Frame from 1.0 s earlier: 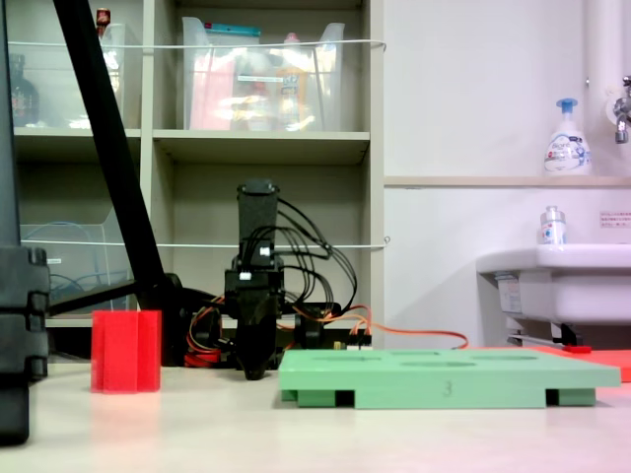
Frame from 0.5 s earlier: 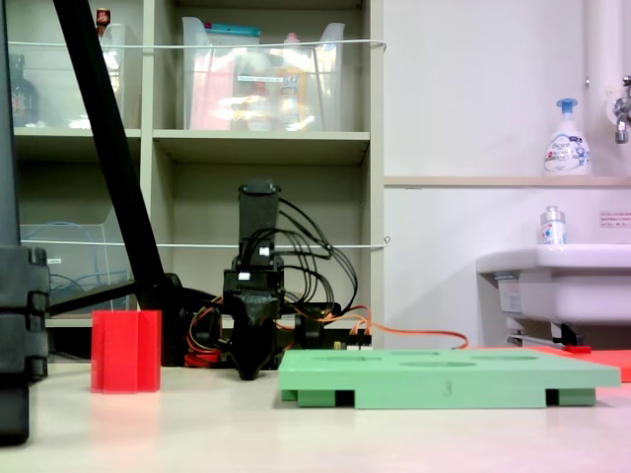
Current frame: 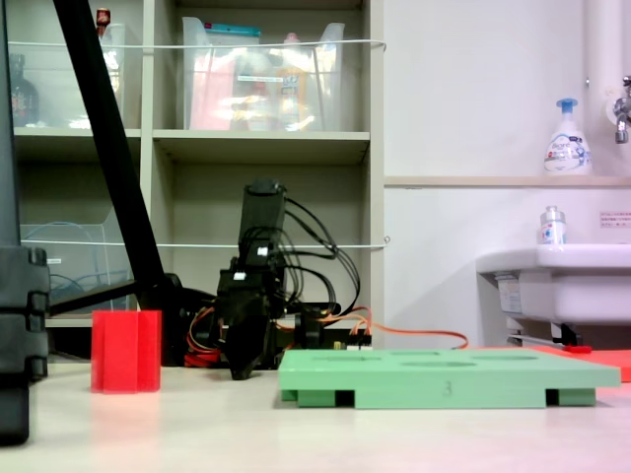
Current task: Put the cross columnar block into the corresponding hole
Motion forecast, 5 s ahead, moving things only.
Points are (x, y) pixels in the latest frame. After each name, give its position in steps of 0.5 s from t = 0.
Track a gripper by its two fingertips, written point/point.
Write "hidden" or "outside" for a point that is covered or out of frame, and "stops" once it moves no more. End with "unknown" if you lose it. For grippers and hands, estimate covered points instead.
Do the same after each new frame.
red cross-shaped block: (126, 352) (126, 352) (126, 352) (126, 352) (126, 352) (130, 351) (148, 339) (177, 310) (288, 290) (342, 305) (352, 325)
black robot gripper: (238, 377)/(243, 378) (185, 363)/(243, 376) (174, 262)/(237, 284) (119, 234)/(211, 278) (75, 285)/(187, 315) (65, 320)/(178, 339) (108, 318)/(190, 327) (149, 289)/(224, 299) (256, 271)/(332, 276) (307, 285)/(385, 289) (317, 303)/(395, 311)

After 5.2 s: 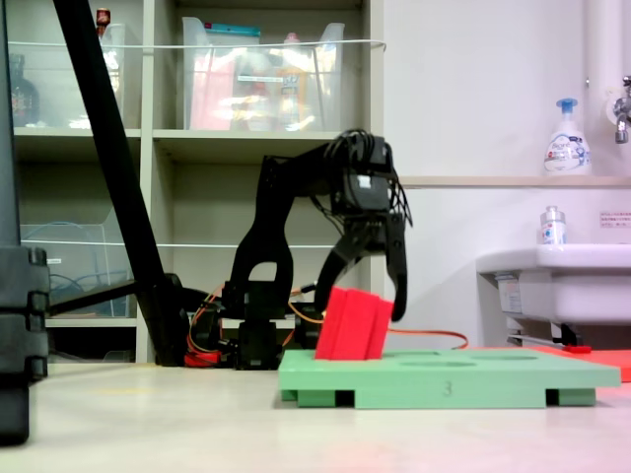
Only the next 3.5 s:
red cross-shaped block: (353, 332) (348, 345) (345, 353) stops
black robot gripper: (318, 310)/(396, 319) (314, 298)/(408, 314) (305, 302)/(392, 319) (287, 329)/(334, 339) (270, 357)/(276, 359) (268, 377)/(269, 378) (266, 377)/(267, 378) (261, 377)/(262, 378)

